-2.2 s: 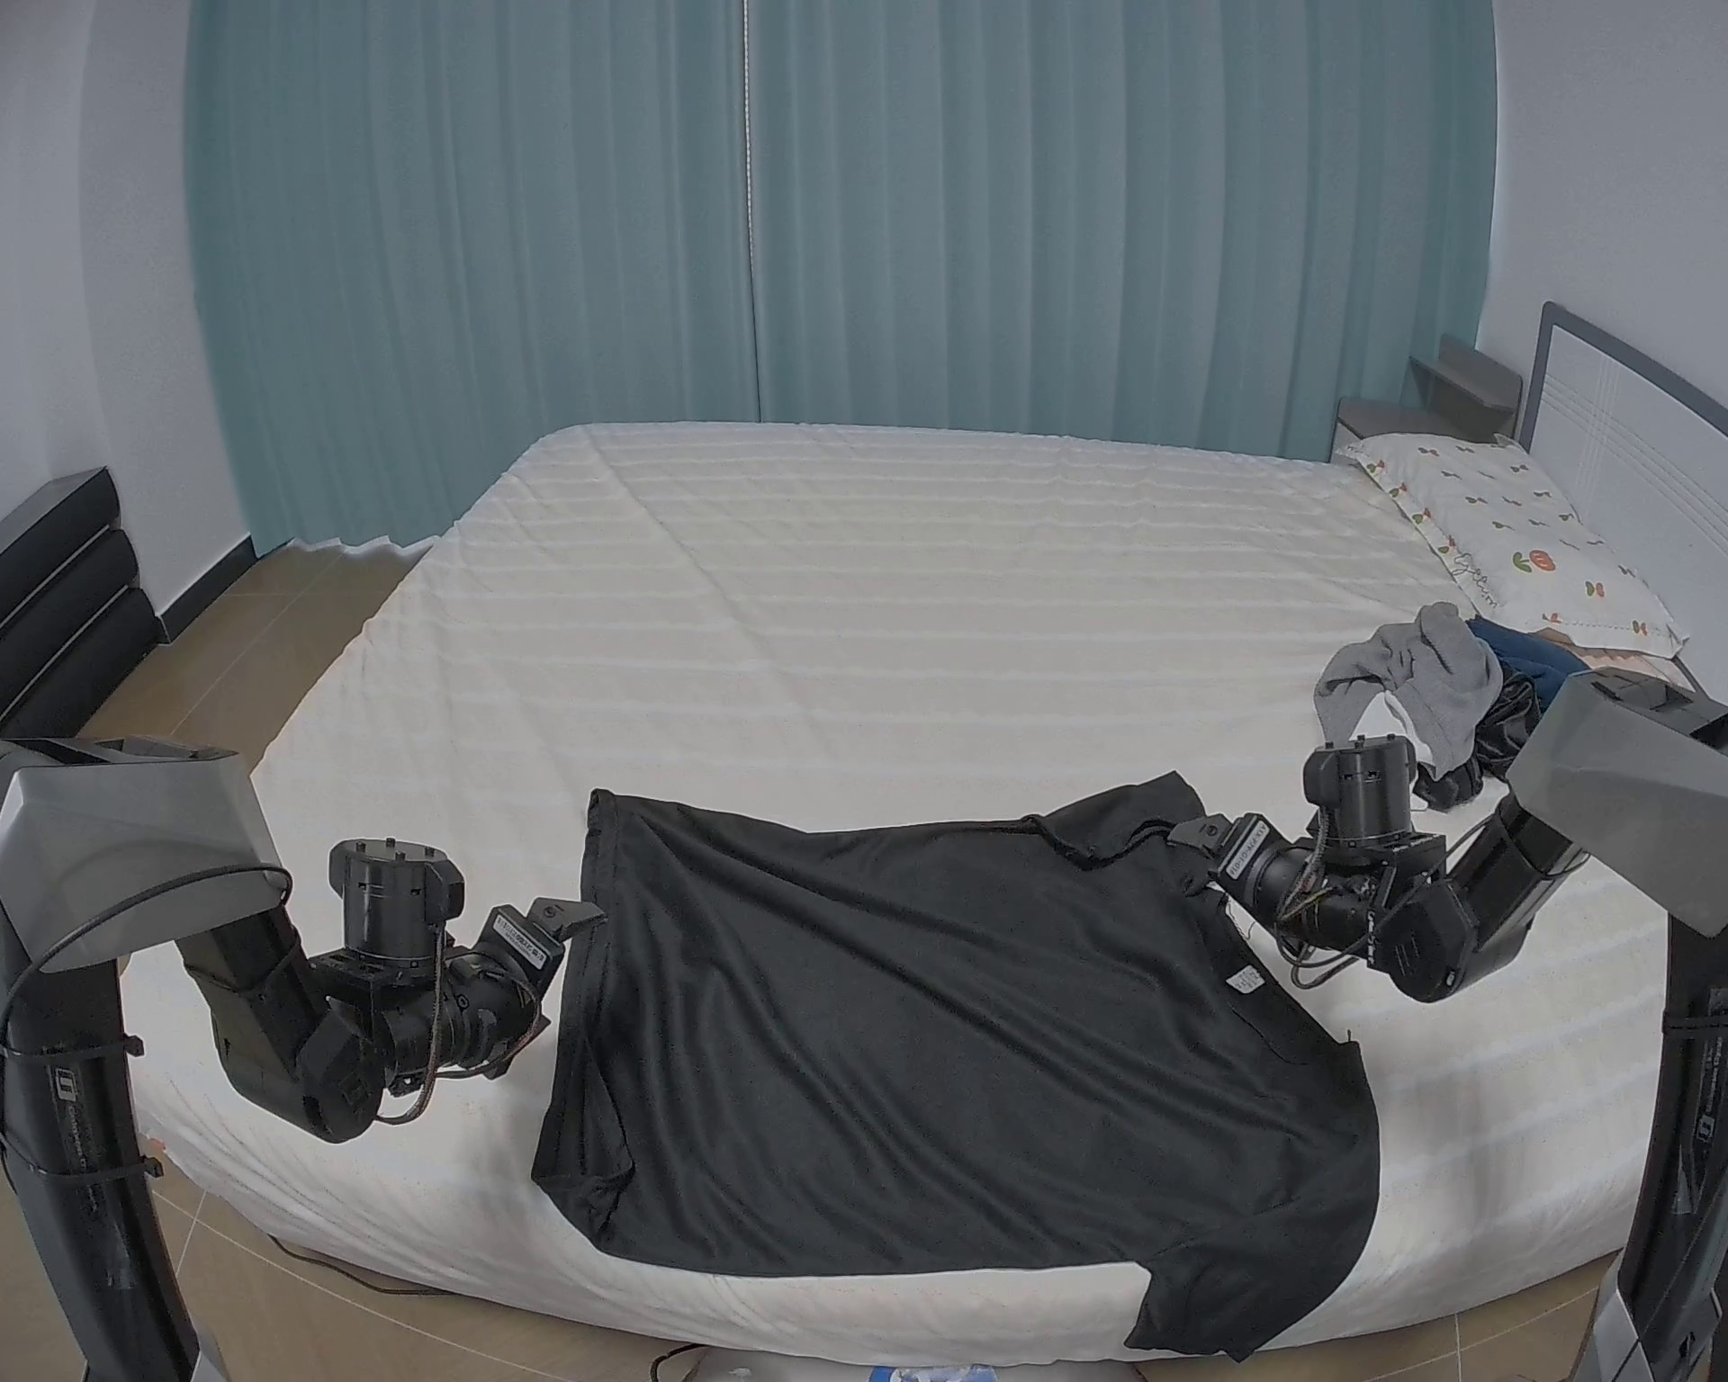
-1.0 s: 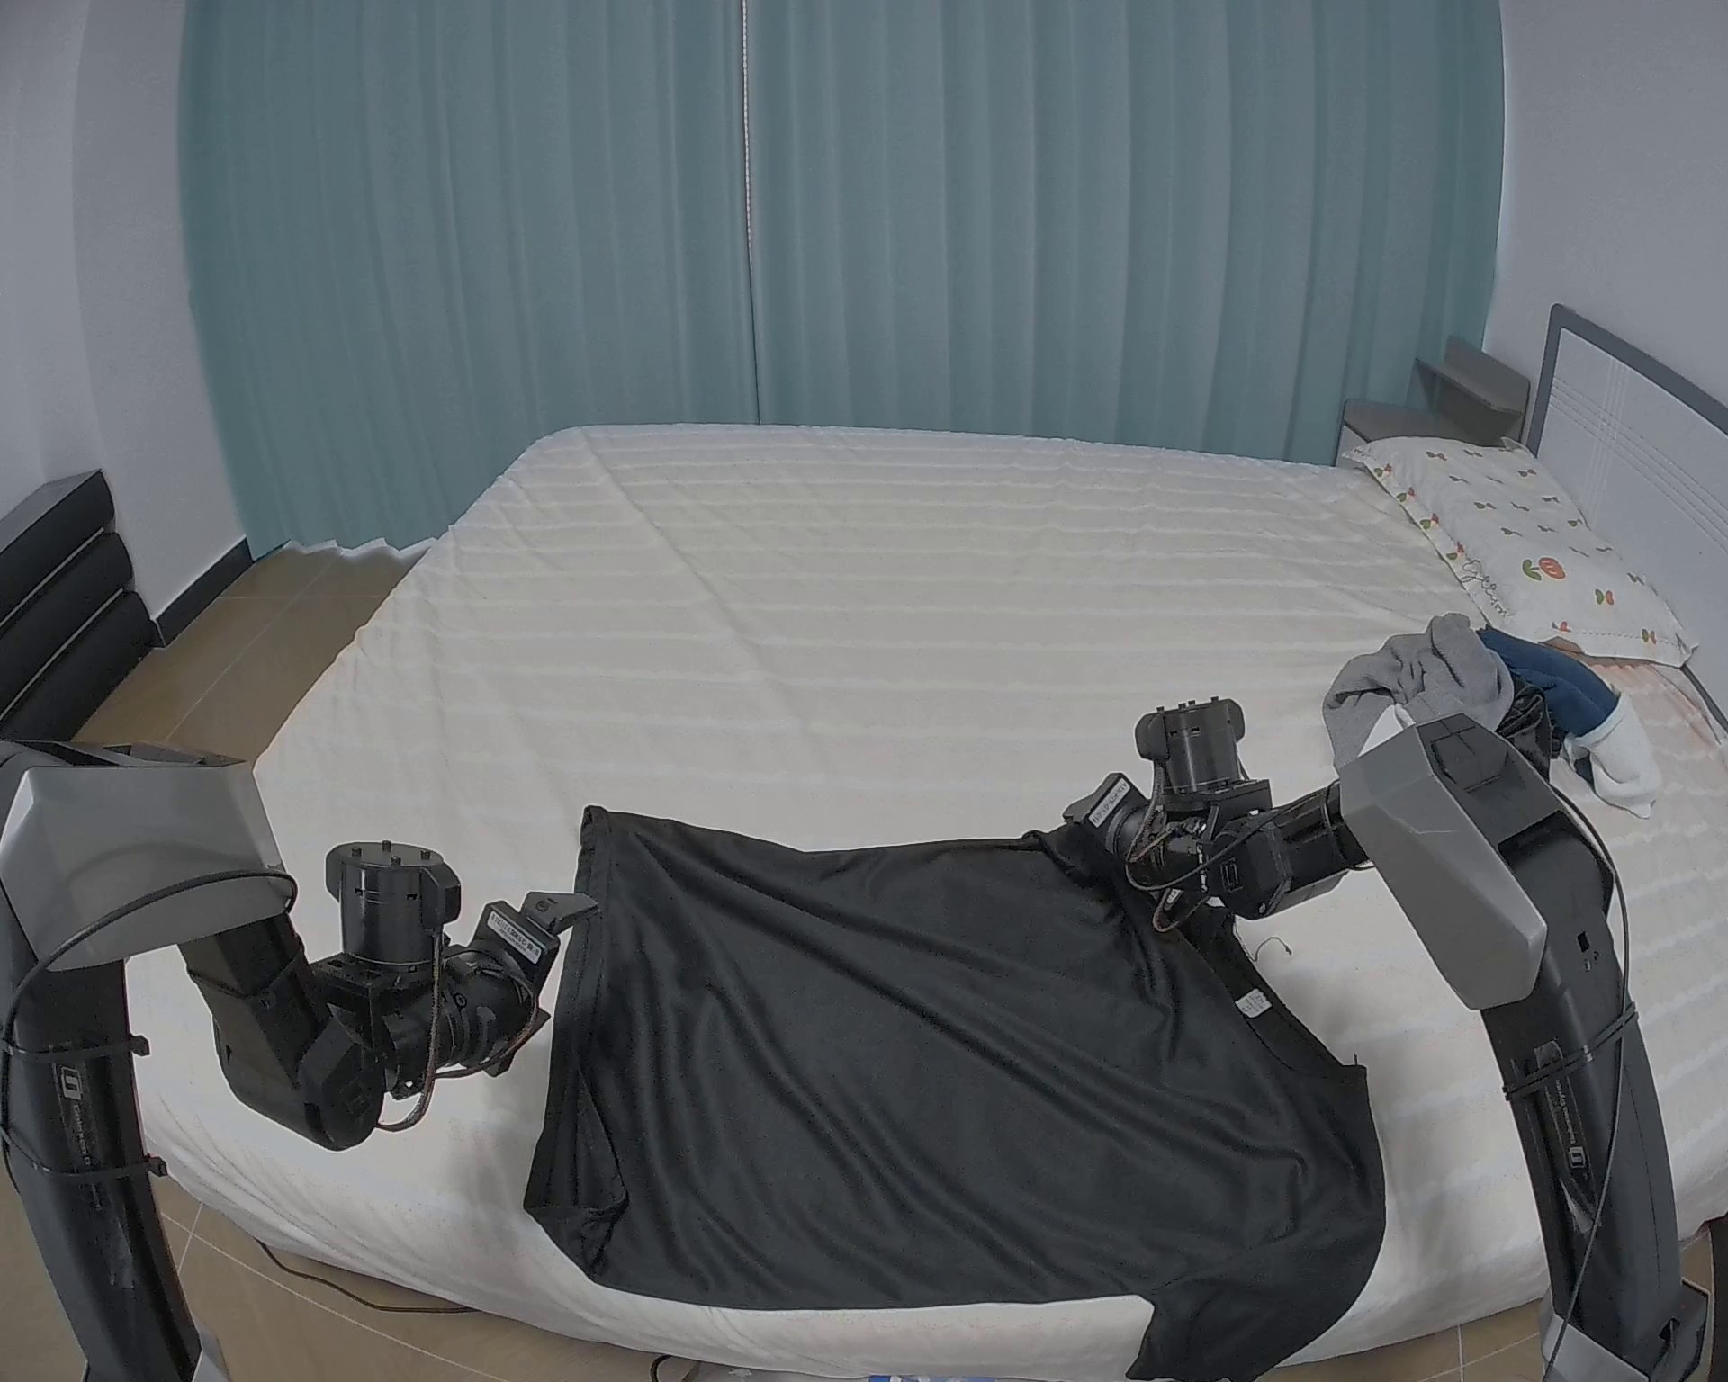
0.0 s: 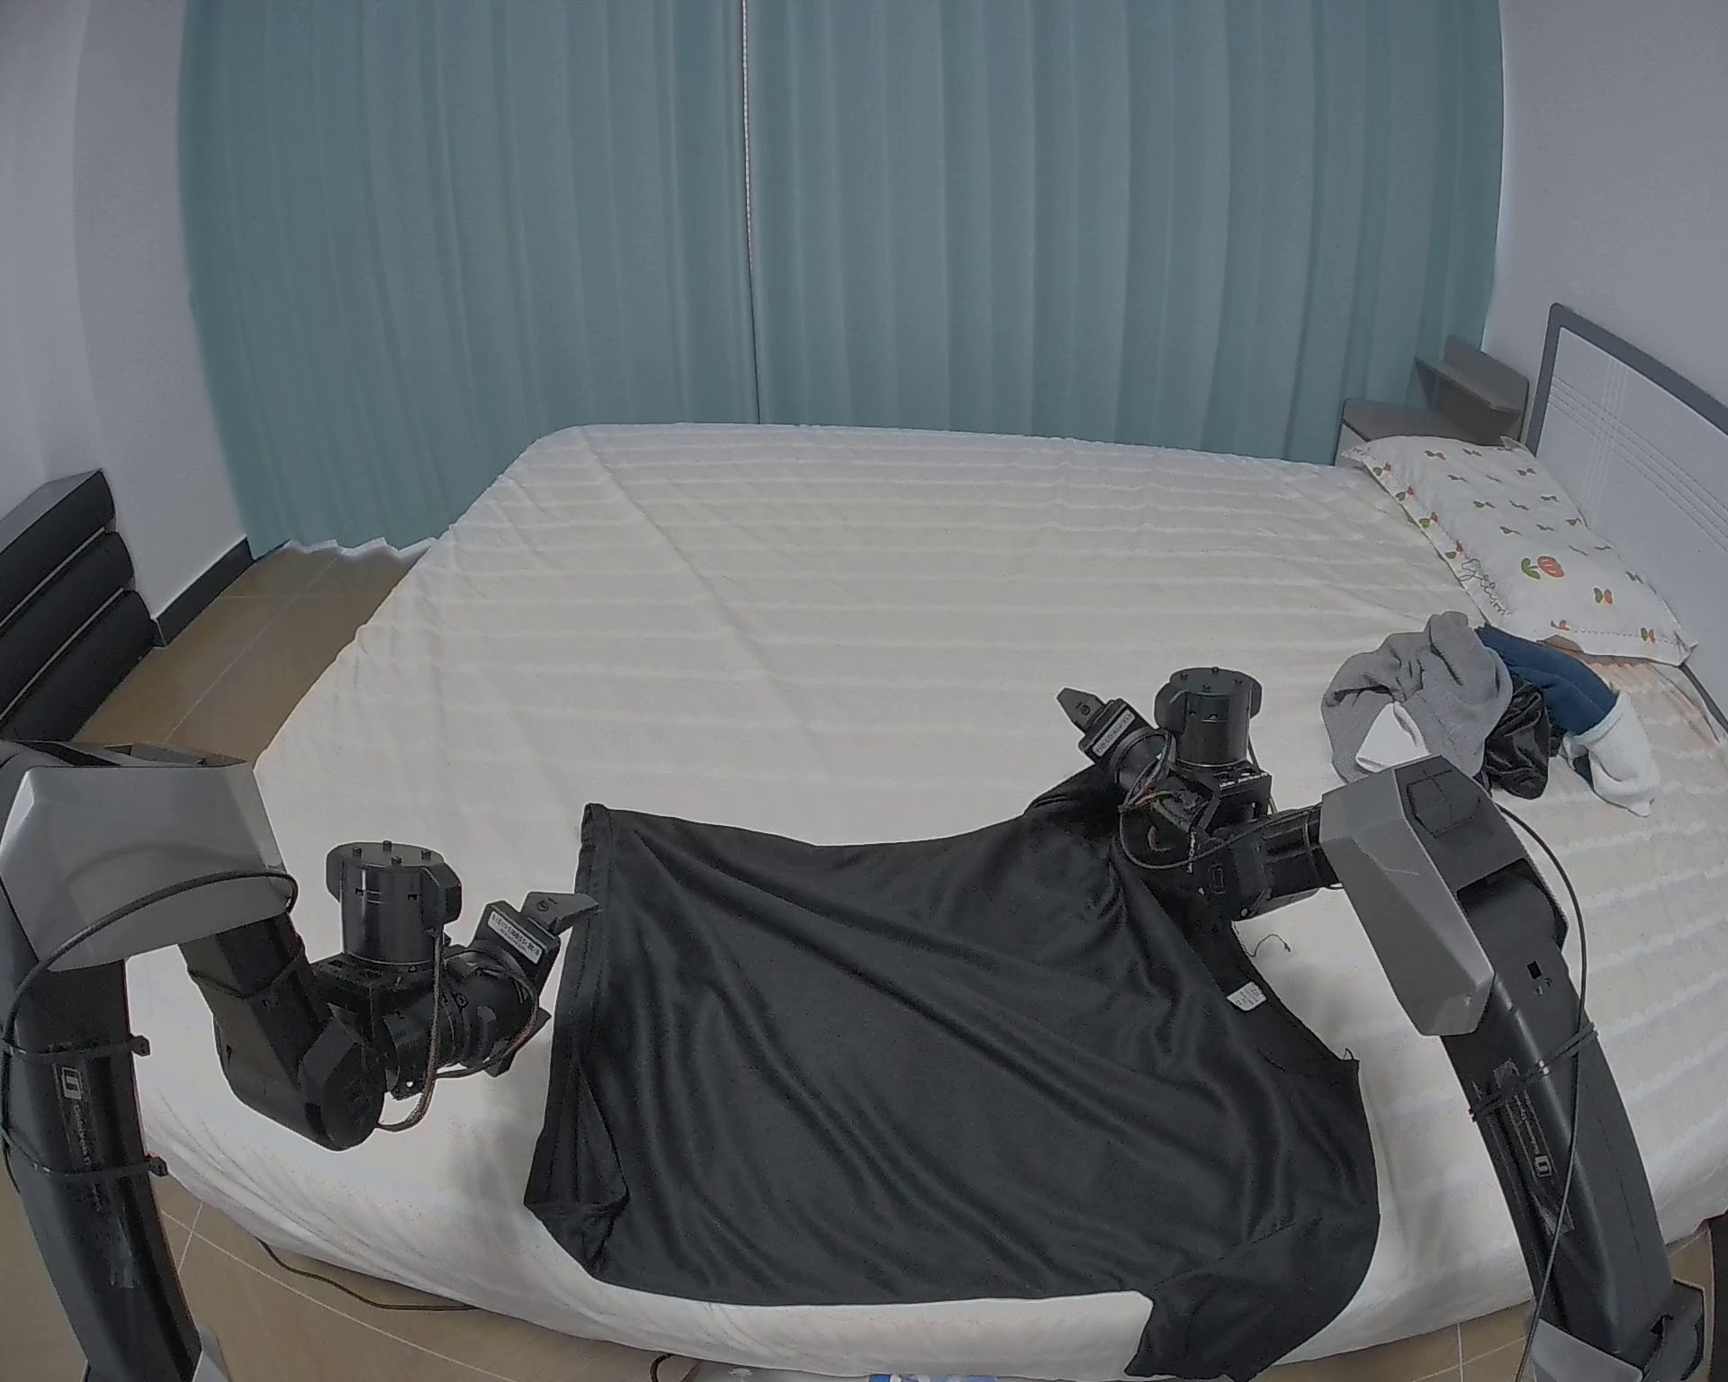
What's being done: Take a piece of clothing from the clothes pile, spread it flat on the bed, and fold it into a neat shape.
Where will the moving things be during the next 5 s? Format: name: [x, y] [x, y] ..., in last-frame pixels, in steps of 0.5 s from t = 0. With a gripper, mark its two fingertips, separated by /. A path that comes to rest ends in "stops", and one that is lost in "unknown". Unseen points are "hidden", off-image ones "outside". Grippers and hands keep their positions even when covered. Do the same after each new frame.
black T-shirt: [967, 1069] [967, 1066] [967, 1066] [967, 1066] [971, 1059] [977, 1051] [977, 1054] [977, 1050] [979, 1029] stops
robot's left gripper: [546, 1009]/[593, 906] [546, 1009]/[593, 906] [546, 1010]/[593, 907] [546, 1009]/[593, 906] [546, 1009]/[593, 906] [546, 1009]/[593, 906] [546, 1009]/[593, 906] [545, 1022]/[592, 919] [542, 1077]/[618, 1000] [546, 1127]/[655, 1088] [561, 1124]/[608, 1112]
robot's right gripper: [1081, 684]/[1146, 748] [1159, 640]/[1220, 705] [1165, 711]/[1227, 773] [1163, 788]/[1225, 848] [1213, 770]/[1216, 773] [1252, 728]/[1255, 731] [1232, 734]/[1287, 799] [1263, 821]/[1321, 892] [1340, 929]/[1402, 1009] [1358, 949]/[1420, 1029] [1354, 955]/[1417, 1033]

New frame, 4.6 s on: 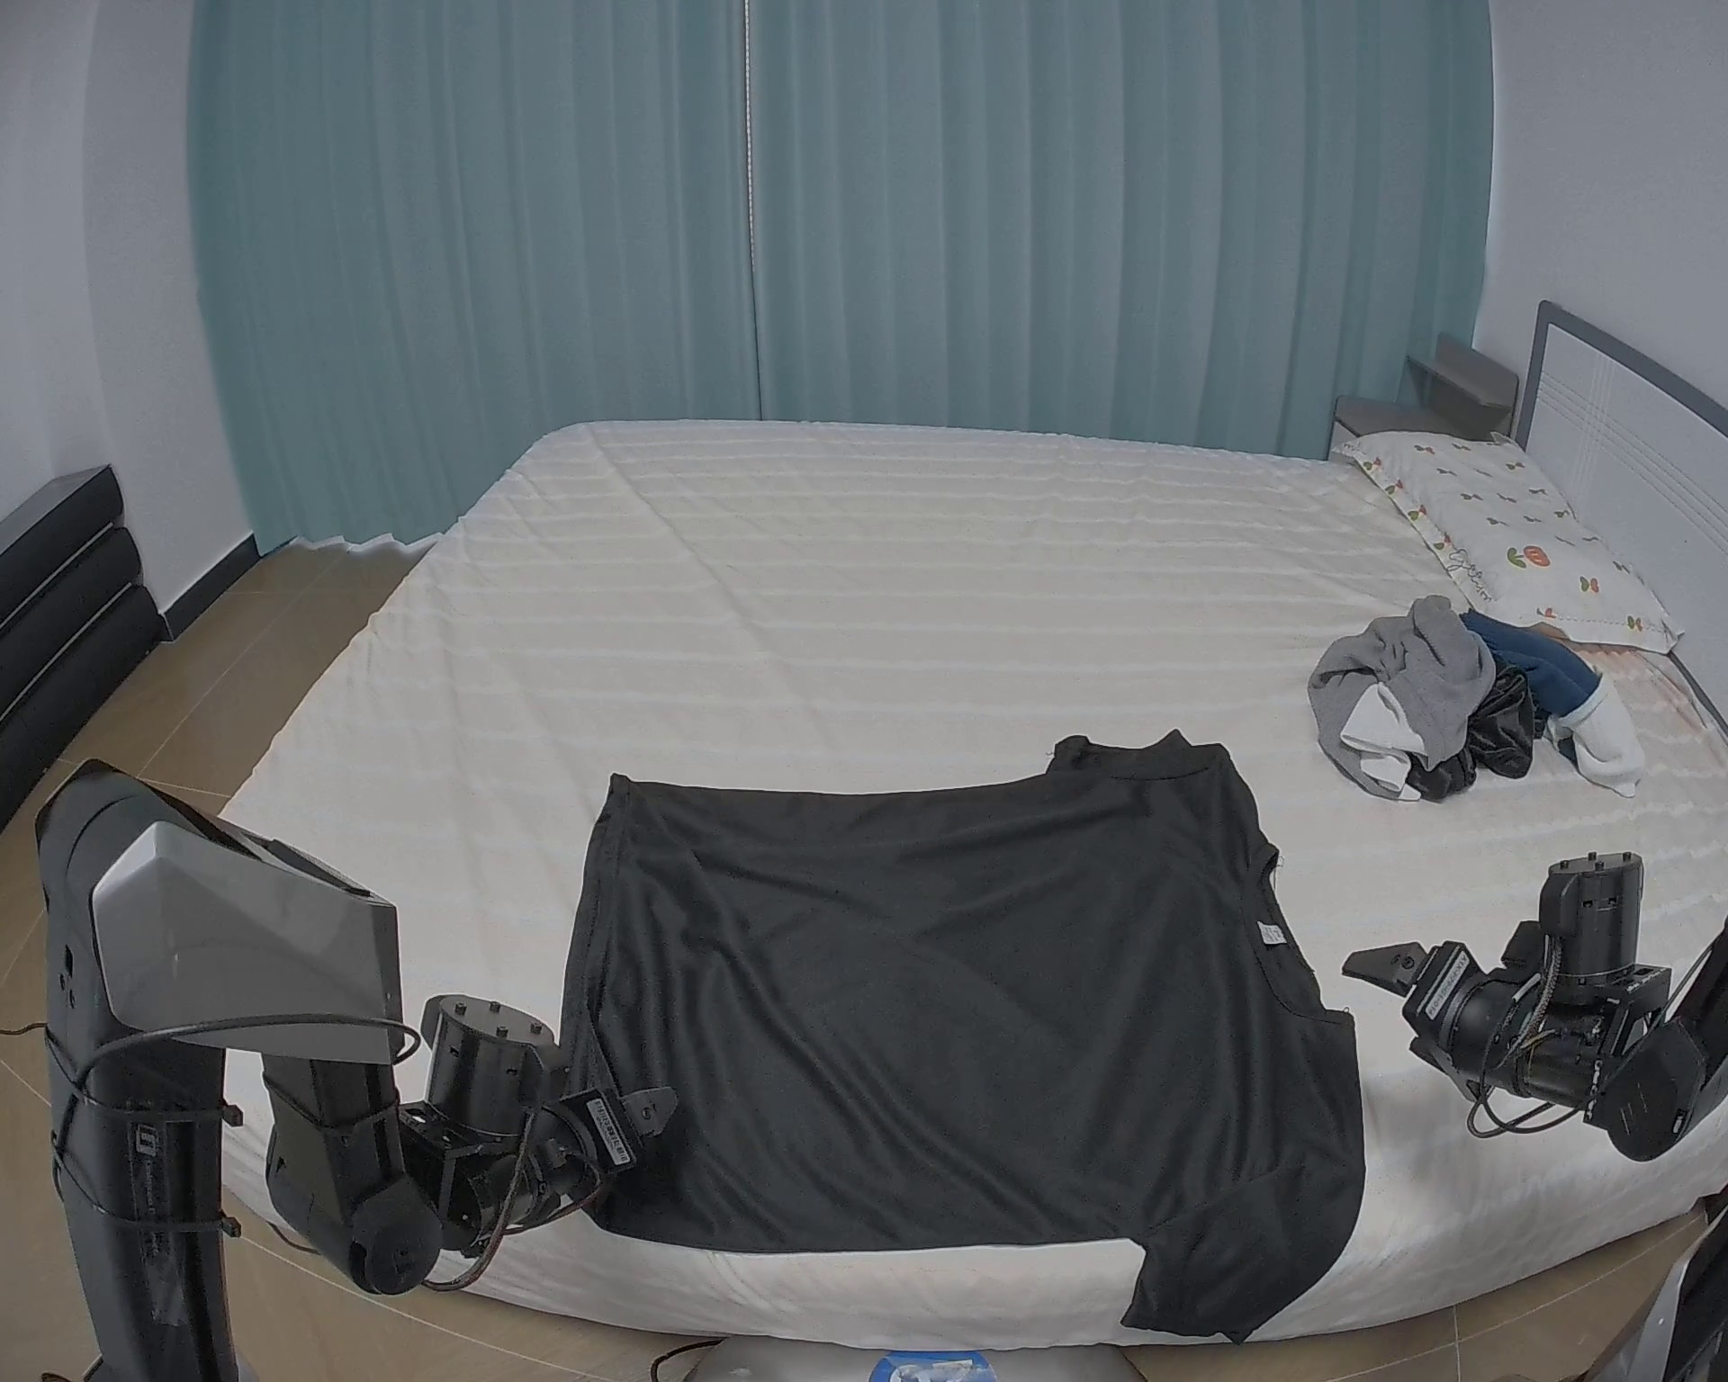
robot's left gripper: [554, 1130]/[663, 1092] [565, 1130]/[578, 1127] [524, 1148]/[531, 1147] [529, 1096]/[625, 1055] [596, 1119]/[698, 1066] [524, 1172]/[636, 1143] [481, 1158]/[592, 1129] [428, 1170]/[541, 1155] [382, 1173]/[497, 1166] [404, 1162]/[517, 1152] [459, 1128]/[553, 1081]
robot's right gripper: [1355, 953]/[1418, 1032] [1355, 955]/[1418, 1033] [1356, 954]/[1419, 1033] [1355, 954]/[1418, 1032] [1350, 957]/[1414, 1035] [1351, 957]/[1415, 1035] [1355, 952]/[1418, 1031] [1355, 954]/[1418, 1032] [1354, 956]/[1417, 1034] [1335, 1017]/[1408, 1082] [1299, 1112]/[1381, 1161]

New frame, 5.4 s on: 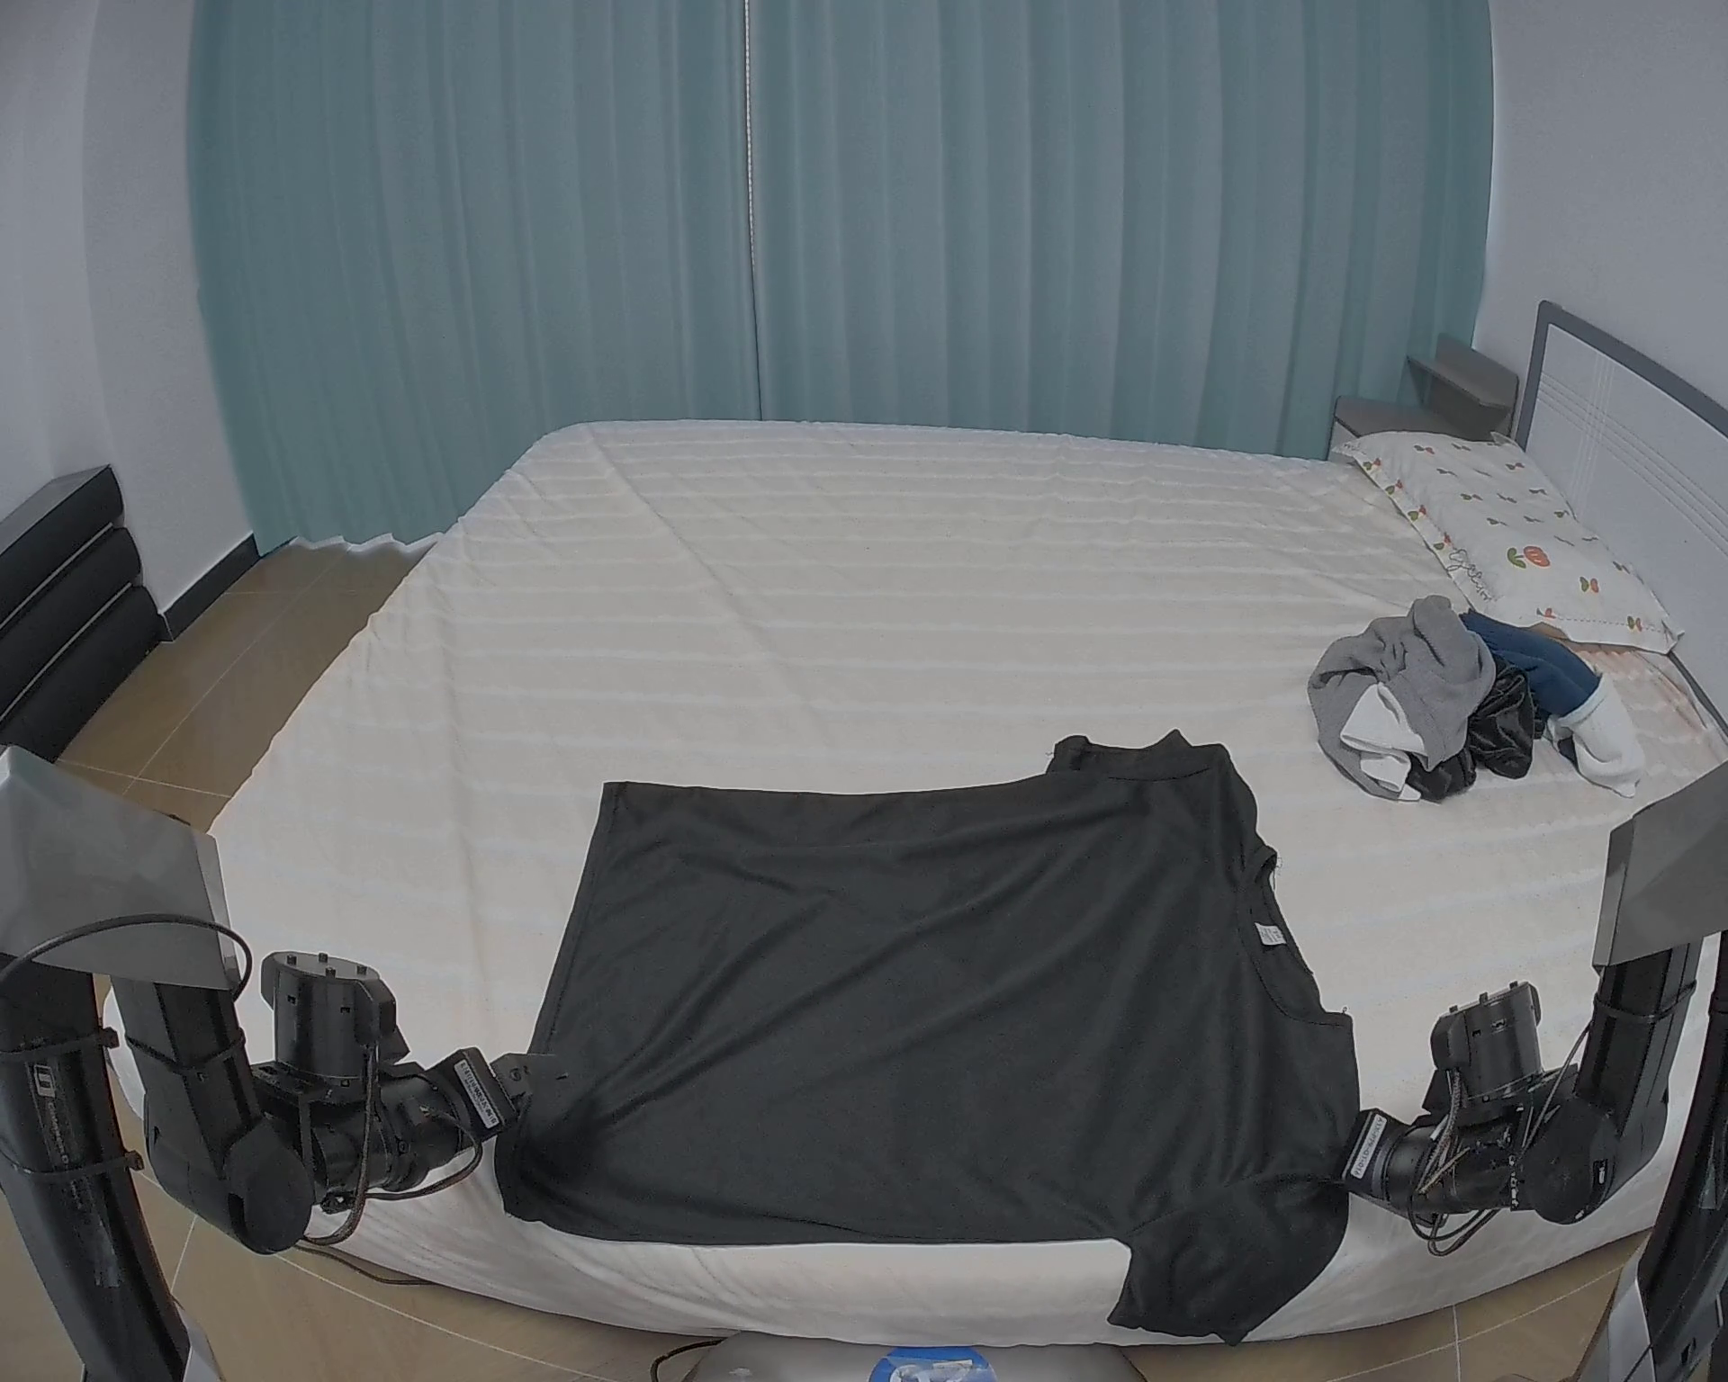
black T-shirt: [959, 1020] [969, 1020] [983, 1020] [983, 1034] [983, 1047] stops
robot's left gripper: [469, 1117]/[559, 1065] [472, 1124]/[563, 1072] [473, 1124]/[563, 1072] [474, 1101]/[560, 1043] [476, 1078]/[557, 1012] [482, 999]/[556, 925] [528, 848]/[598, 771] [571, 836]/[637, 767] [587, 849]/[651, 784] [601, 792]/[604, 788] [596, 765]/[599, 761]
robot's right gripper: [1324, 1157]/[1345, 1168] [1370, 1162]/[1375, 1164] [1391, 1165]/[1396, 1166] [1356, 1099]/[1443, 1135] [1374, 999]/[1449, 1057] [1353, 1005]/[1429, 1064] [1342, 1008]/[1416, 1069] [1331, 1020]/[1407, 1079] stops

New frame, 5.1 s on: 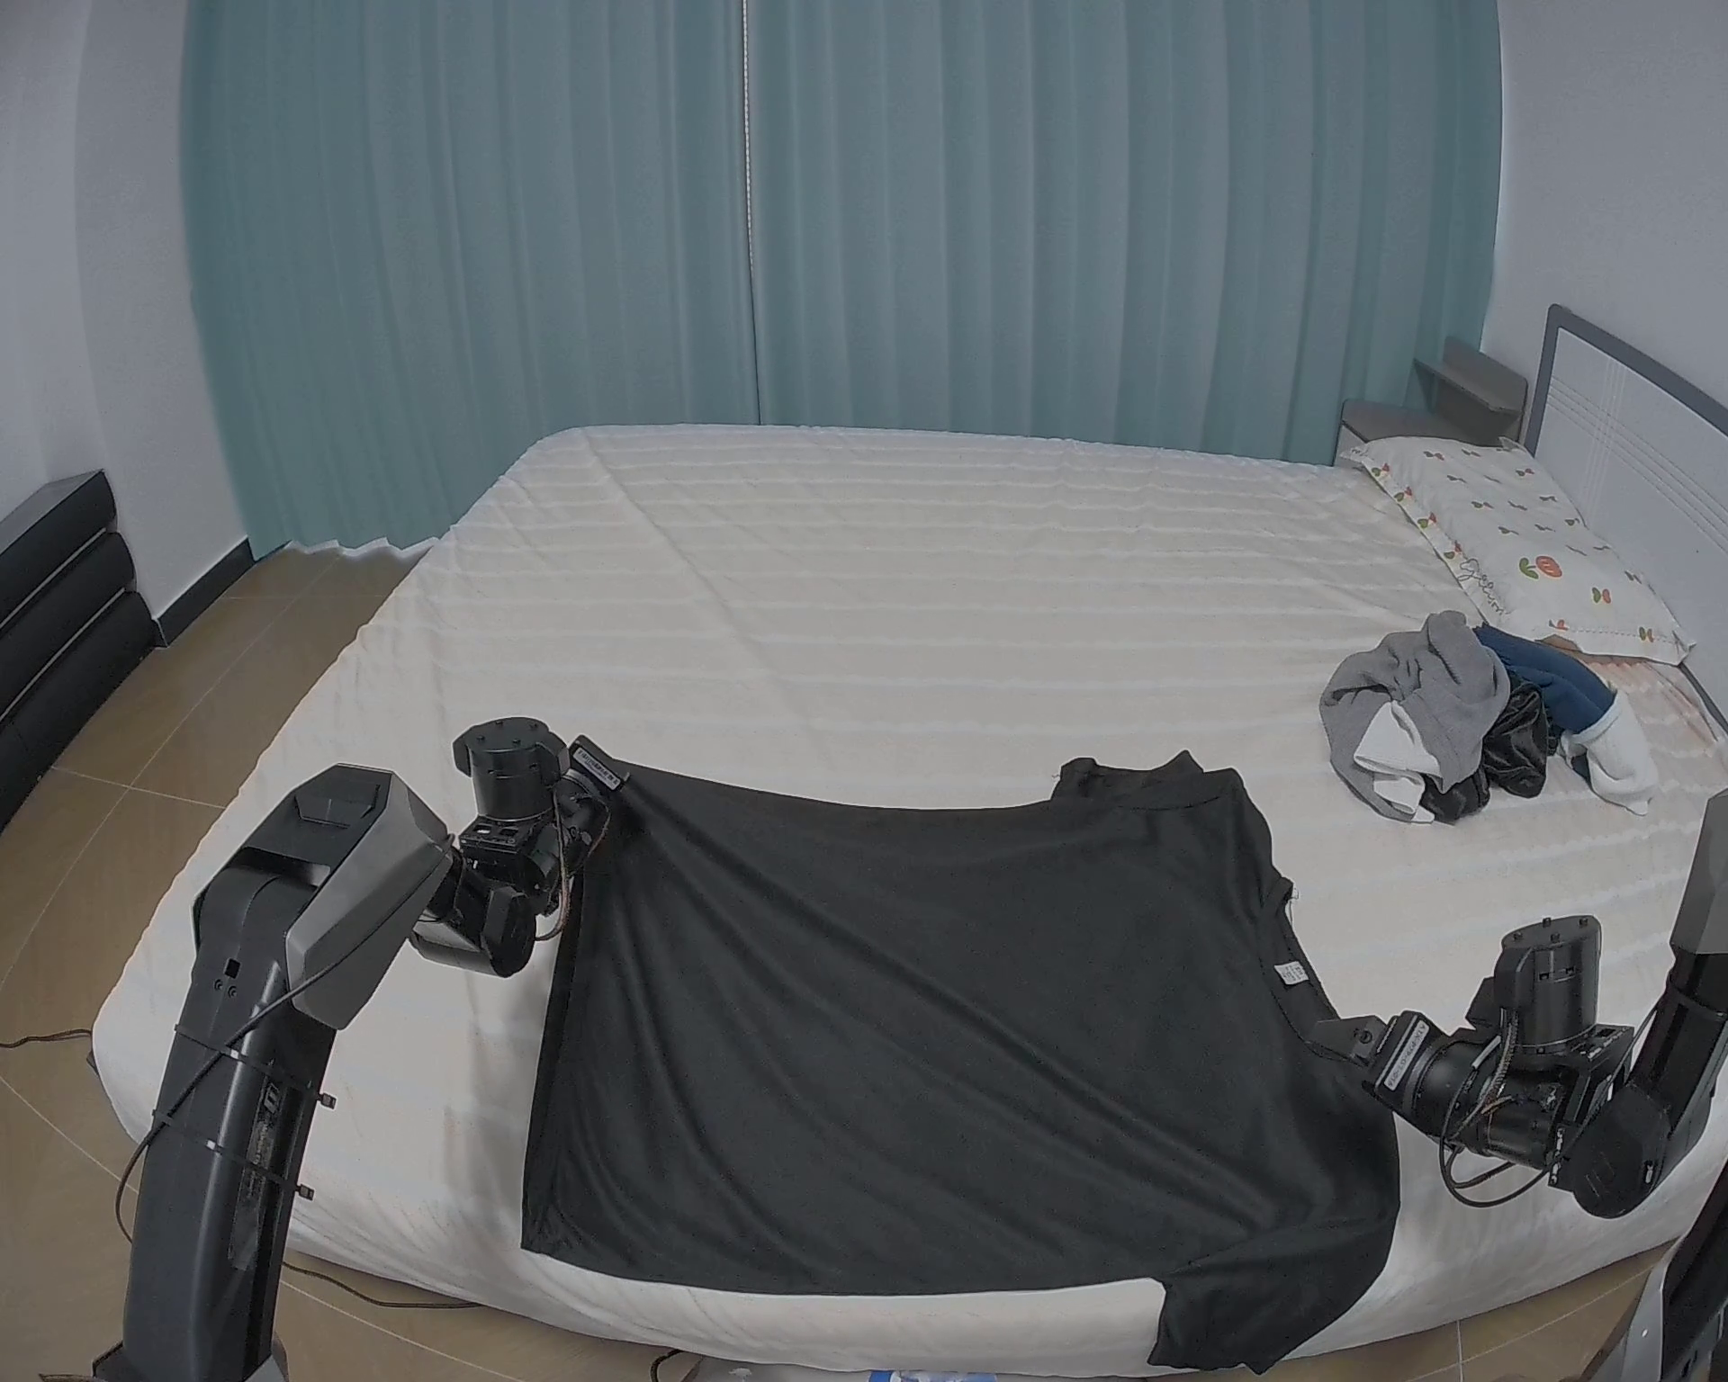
black T-shirt: [980, 1047] [980, 1053] [980, 1053] [980, 996] [976, 965] stops
robot's left gripper: [591, 760]/[594, 756] [568, 796]/[619, 732] [539, 853]/[595, 772] [512, 936]/[572, 850] [527, 1091]/[611, 1040] [543, 1089]/[636, 1055] [548, 1096]/[647, 1068] [569, 1097]/[616, 1083] [578, 1091]/[583, 1088] [572, 1053]/[575, 1048] [565, 1049]/[569, 1045]

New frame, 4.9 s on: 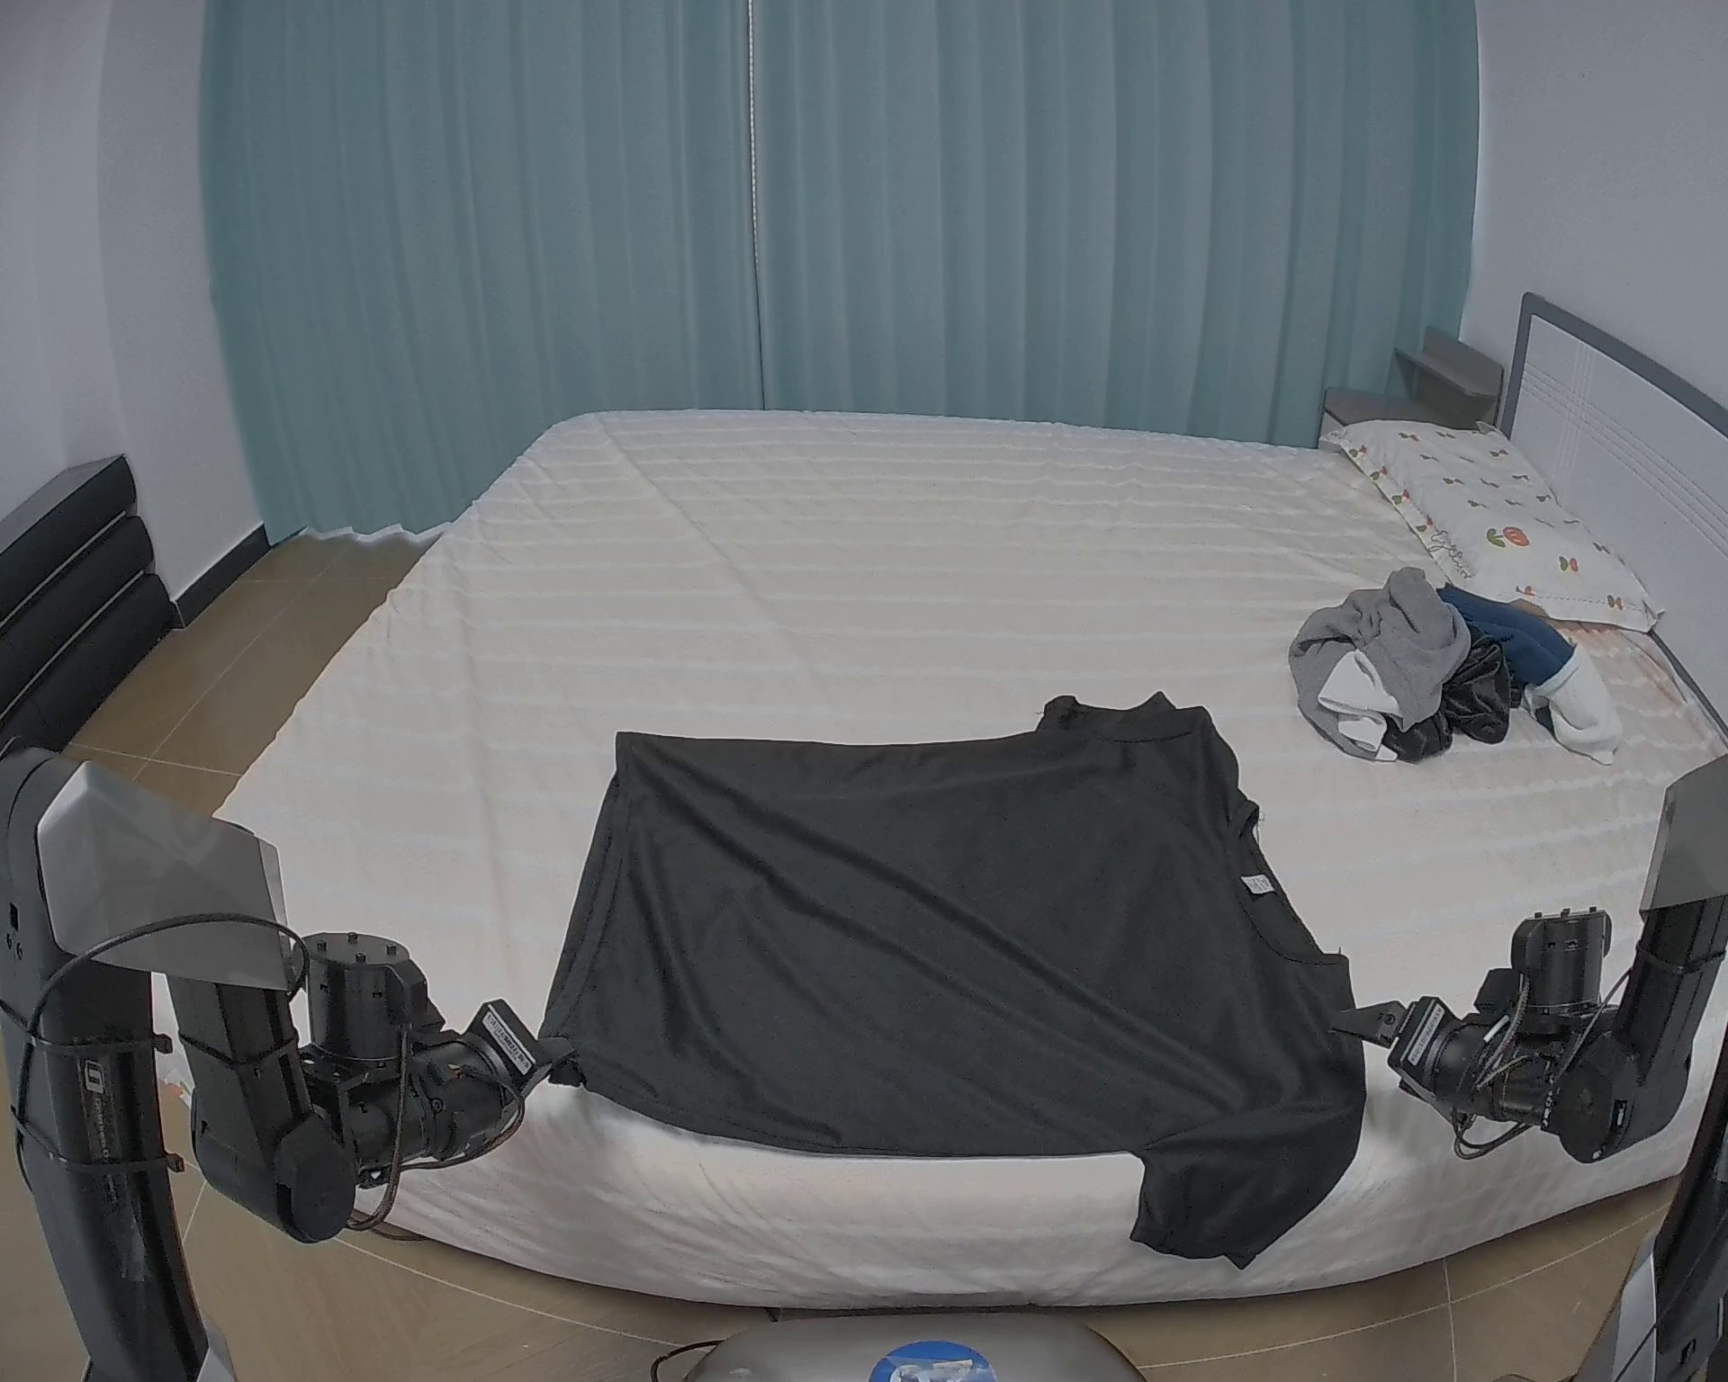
black T-shirt: [975, 953] [974, 952] [972, 947] [972, 947] [972, 947] [972, 947] [975, 947] [975, 955] [975, 978] [974, 1010] [969, 1046]
robot's left gripper: [566, 1050]/[569, 1045] [566, 1048]/[569, 1043] [566, 1047]/[570, 1042] [567, 1047]/[570, 1042] [567, 1047]/[570, 1042] [567, 1047]/[571, 1042] [565, 1048]/[569, 1044] [538, 1067]/[543, 1064] [511, 1136]/[517, 1134] [503, 1191]/[509, 1190] [490, 1254]/[496, 1254]
robot's right gripper: [1343, 1012]/[1407, 1071] [1342, 1018]/[1348, 1023] [1339, 946]/[1343, 950] [1316, 970]/[1376, 1018] [1294, 1062]/[1360, 1086] [1280, 1081]/[1340, 1100] [1338, 1105]/[1341, 1107] [1375, 1113]/[1378, 1114] [1386, 1174]/[1390, 1175] [1406, 1193]/[1410, 1193] [1418, 1224]/[1422, 1224]

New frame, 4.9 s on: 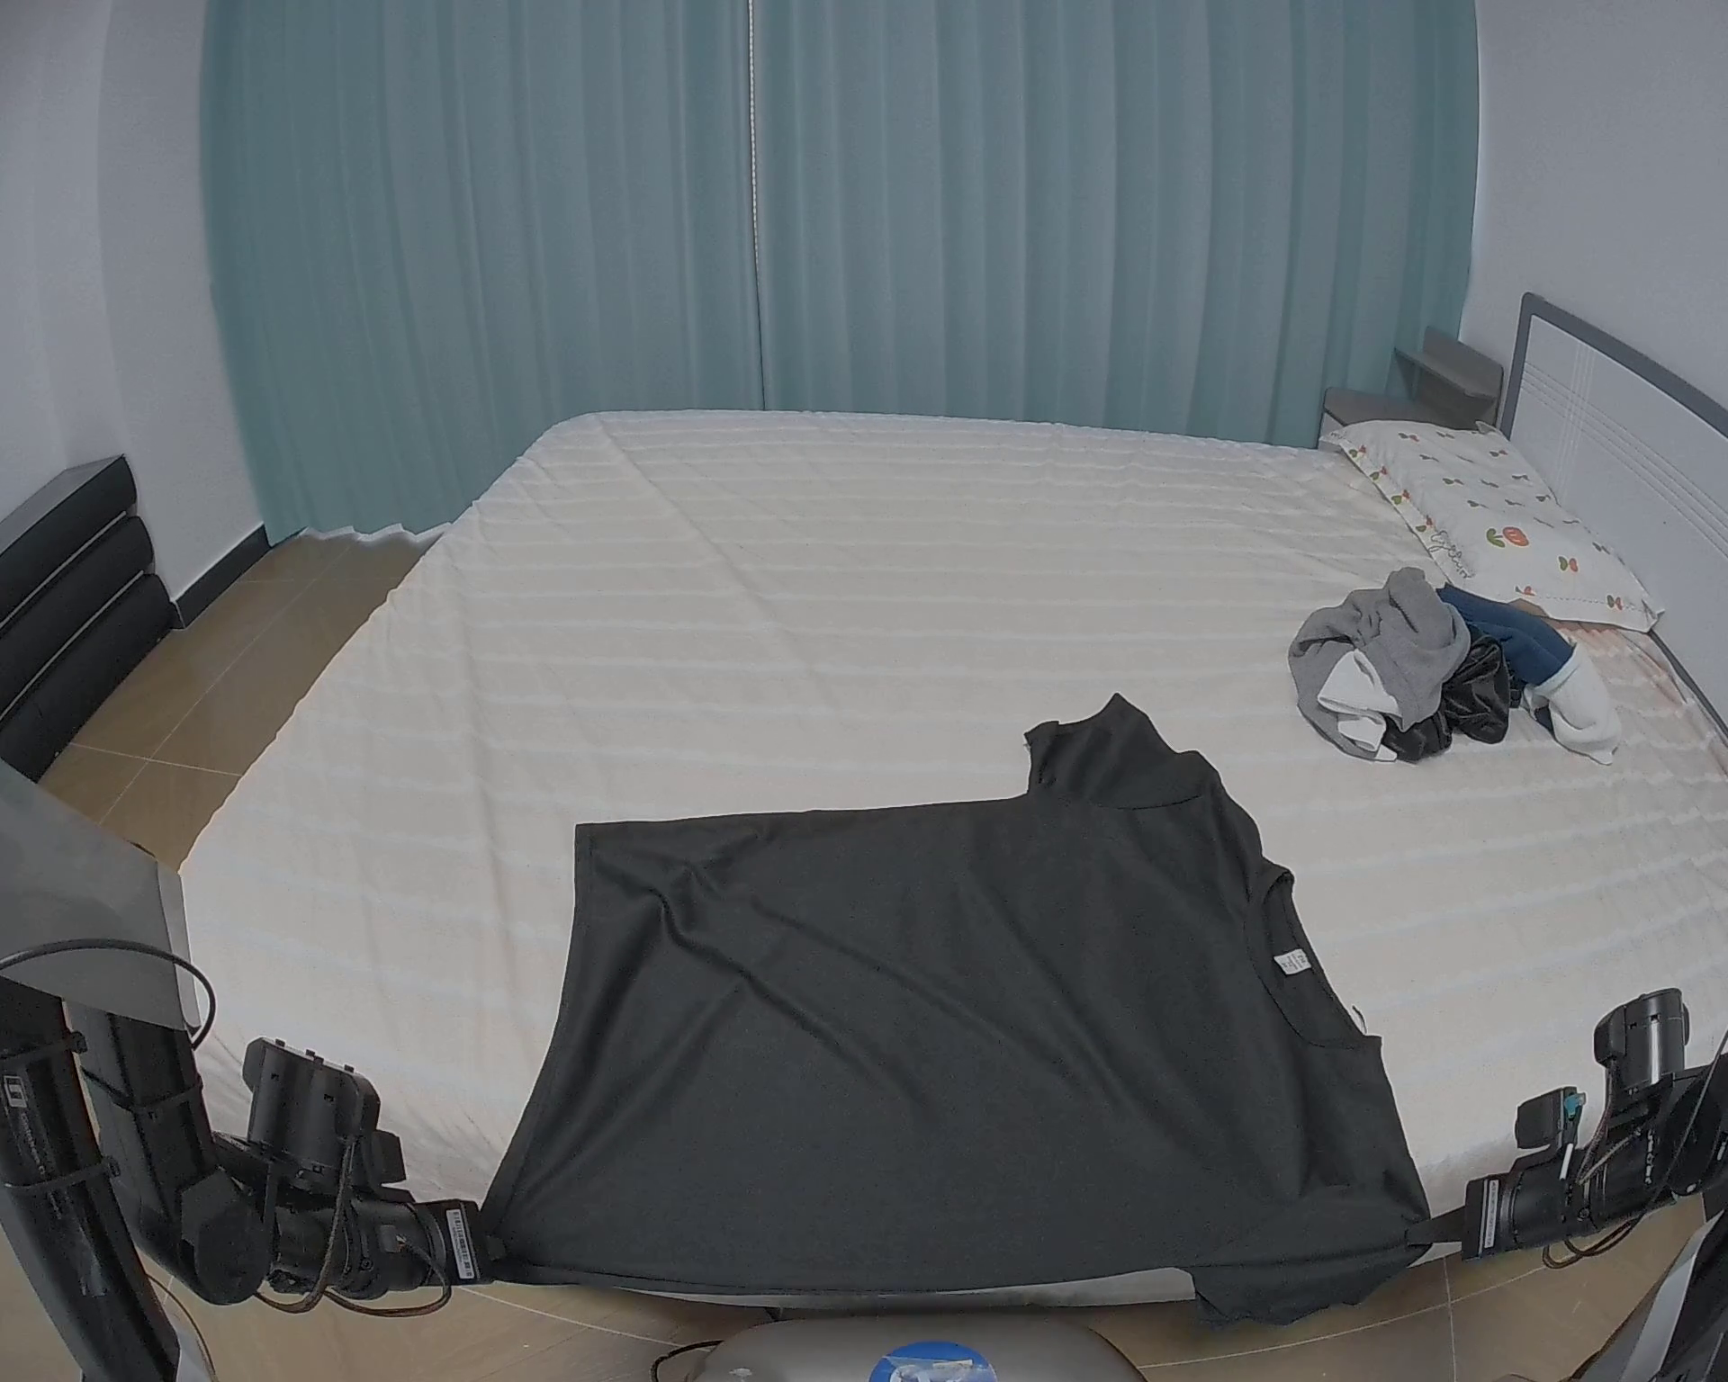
black T-shirt: [969, 1045] [967, 1050] [967, 1001] [966, 971] stops
robot's left gripper: [492, 1244]/[498, 1244] [488, 1234]/[494, 1234] [506, 1068]/[511, 1063] [505, 1013]/[509, 1007] [521, 999]/[524, 994] [531, 988]/[534, 983] [537, 991]/[541, 985] [504, 993]/[546, 891] [488, 1007]/[528, 903] stops
robot's right gripper: [1414, 1223]/[1419, 1222] [1428, 1204]/[1432, 1203] [1434, 1054]/[1437, 1055] [1426, 1004]/[1430, 1006] [1383, 972]/[1387, 973] [1332, 948]/[1336, 950] [1311, 935]/[1320, 939] [1288, 898]/[1360, 954] [1270, 973]/[1341, 1060] [1269, 969]/[1340, 1059] [1298, 970]/[1363, 1062]

